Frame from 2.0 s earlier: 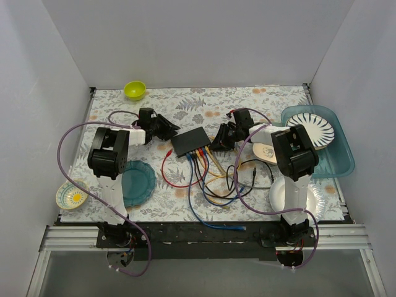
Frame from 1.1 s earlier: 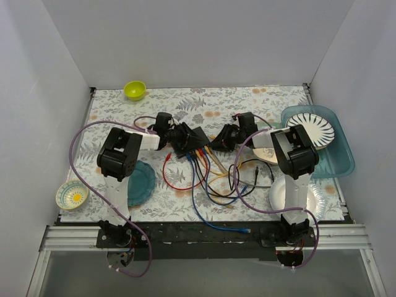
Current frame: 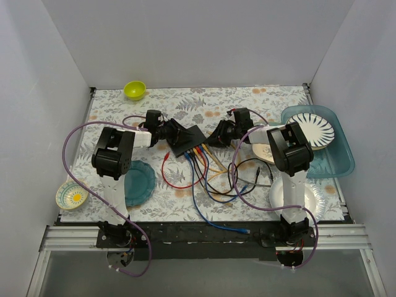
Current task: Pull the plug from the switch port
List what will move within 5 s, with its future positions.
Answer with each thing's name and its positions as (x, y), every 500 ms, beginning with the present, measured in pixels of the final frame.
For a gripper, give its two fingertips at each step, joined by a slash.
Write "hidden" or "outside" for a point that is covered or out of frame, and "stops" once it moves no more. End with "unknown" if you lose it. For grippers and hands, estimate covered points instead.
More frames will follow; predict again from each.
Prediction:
blue cable: (218, 184) (218, 184) (217, 185) (217, 186) (216, 187) (216, 187) (216, 187) (216, 187) (216, 187) (215, 189) (213, 191)
robot's left gripper: (192, 139)/(194, 134) (192, 141)/(194, 136) (192, 144)/(194, 139) (196, 146)/(198, 141) (199, 146)/(201, 141) (193, 143)/(194, 138) stops
robot's right gripper: (206, 141)/(208, 144) (207, 143)/(207, 143) (206, 144)/(207, 144) (206, 148)/(206, 148) (208, 154)/(208, 154) (224, 151)/(226, 152) (202, 147)/(206, 149) (200, 147)/(204, 149) (201, 149)/(201, 149) (202, 155)/(202, 155) (208, 158)/(208, 158)

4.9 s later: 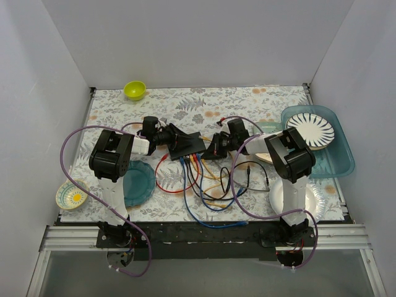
blue cable: (213, 191) (213, 192) (213, 192) (213, 192) (213, 192) (213, 192) (214, 192) (215, 193) (216, 198) stops
robot's left gripper: (192, 144)/(194, 138) (190, 144)/(192, 138) (190, 145)/(191, 140) (189, 147)/(190, 142) (188, 149)/(190, 143) (188, 149)/(190, 144) (189, 153)/(191, 148) (195, 153)/(197, 147) (194, 153)/(196, 148) (187, 153)/(189, 147) (186, 151)/(187, 145)
robot's right gripper: (203, 158)/(203, 158) (225, 149)/(228, 151) (199, 152)/(203, 153) (196, 155)/(200, 157) (196, 154)/(198, 156) (197, 153)/(199, 154) (198, 154)/(199, 154) (199, 157)/(200, 157) (200, 161)/(201, 161) (215, 156)/(217, 157) (197, 152)/(202, 152)

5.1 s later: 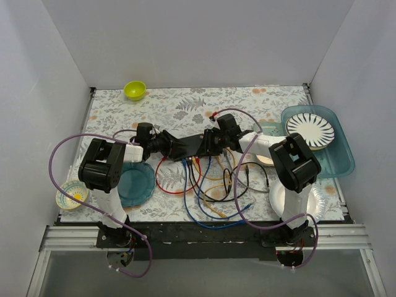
robot's left gripper: (186, 150)/(188, 144) (186, 149)/(188, 144) (186, 150)/(188, 144) (186, 150)/(188, 144) (192, 158)/(194, 152) (191, 155)/(193, 149) (189, 149)/(191, 144) stops
robot's right gripper: (197, 154)/(201, 155) (194, 156)/(198, 158) (196, 155)/(198, 157) (197, 156)/(198, 156) (198, 157)/(198, 157) (198, 158)/(200, 160) (197, 157)/(199, 159) (194, 154)/(196, 157) (192, 153)/(195, 157) stops

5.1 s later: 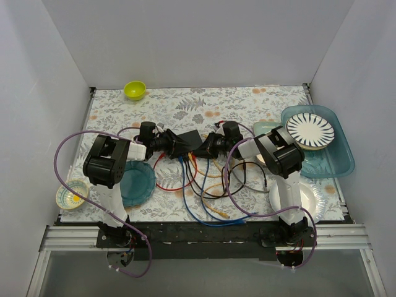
red cable: (174, 175) (178, 184) (186, 184) (191, 184) (191, 184) (190, 184) (190, 184) (193, 185) (196, 184) stops
yellow cable: (214, 159) (214, 159) (214, 159) (214, 159) (214, 159) (214, 158) (213, 158) (215, 160) (221, 161) (224, 160) (224, 160)
robot's left gripper: (189, 150)/(191, 145) (190, 148)/(192, 143) (188, 148)/(190, 143) (187, 149)/(188, 143) (184, 147)/(186, 142) (184, 148)/(186, 142) (184, 150)/(186, 144) (185, 150)/(187, 145) (184, 148)/(185, 142) (183, 140)/(184, 134) (179, 146)/(181, 140)
robot's right gripper: (193, 154)/(194, 155) (198, 164)/(199, 164) (205, 149)/(210, 152) (189, 154)/(193, 156) (188, 153)/(192, 155) (189, 151)/(190, 152) (189, 151)/(190, 152) (191, 157)/(192, 158) (214, 149)/(217, 150) (185, 139)/(190, 141) (187, 150)/(191, 152)

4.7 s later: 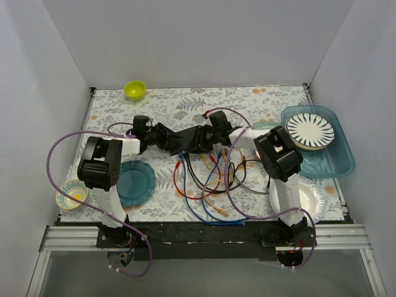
black cable: (217, 176) (217, 176) (217, 175) (215, 174) (216, 175) (229, 177) stops
robot's left gripper: (180, 142)/(182, 136) (178, 146)/(180, 140) (178, 146)/(180, 140) (178, 146)/(181, 140) (183, 150)/(185, 144) (183, 148)/(184, 142) (179, 140)/(181, 134) (177, 145)/(179, 139) stops
robot's right gripper: (187, 150)/(192, 152) (186, 150)/(190, 152) (184, 149)/(187, 151) (185, 149)/(185, 149) (187, 156)/(187, 156) (205, 155)/(205, 155) (188, 142)/(192, 143) (183, 152)/(188, 153) (181, 150)/(185, 151) stops

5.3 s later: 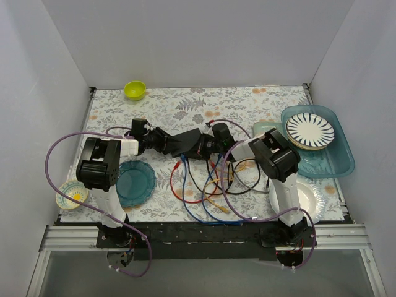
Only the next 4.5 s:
robot's left gripper: (178, 147)/(180, 141) (180, 151)/(182, 145) (178, 148)/(180, 141) (178, 144)/(180, 138) (178, 145)/(180, 139) (178, 147)/(180, 141) (179, 148)/(181, 142) (177, 152)/(179, 146) stops
robot's right gripper: (186, 156)/(186, 156) (189, 159)/(189, 159) (203, 152)/(206, 154) (184, 153)/(188, 154) (182, 157)/(186, 158) (181, 154)/(184, 156) (182, 153)/(182, 153) (182, 154)/(182, 154) (184, 156)/(184, 156) (187, 158)/(190, 159)

